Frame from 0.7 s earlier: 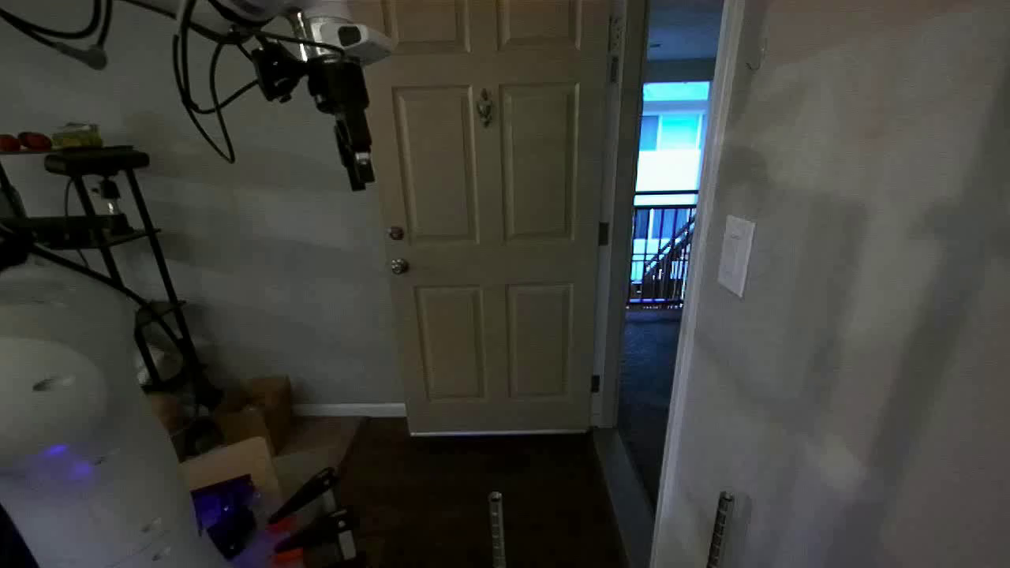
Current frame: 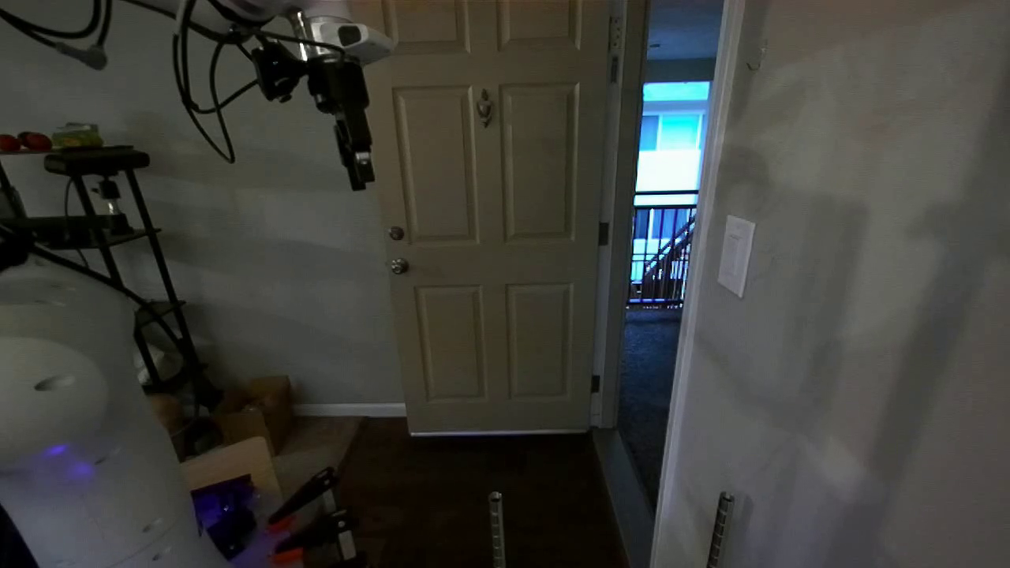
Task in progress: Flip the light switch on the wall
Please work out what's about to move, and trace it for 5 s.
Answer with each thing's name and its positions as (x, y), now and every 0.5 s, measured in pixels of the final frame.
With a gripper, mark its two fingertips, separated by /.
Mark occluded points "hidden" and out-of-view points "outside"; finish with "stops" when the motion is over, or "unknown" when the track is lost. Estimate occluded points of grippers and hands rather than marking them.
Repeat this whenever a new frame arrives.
gripper: (368, 182)/(362, 190) (405, 204)/(398, 207) (497, 250)/(492, 248) (571, 245)/(571, 245) (613, 247)/(612, 247) (638, 251)/(637, 251) (638, 254)/(637, 255) (638, 254)/(637, 254) (654, 259)/(653, 259) (681, 258)/(680, 258) (712, 258)/(710, 258)

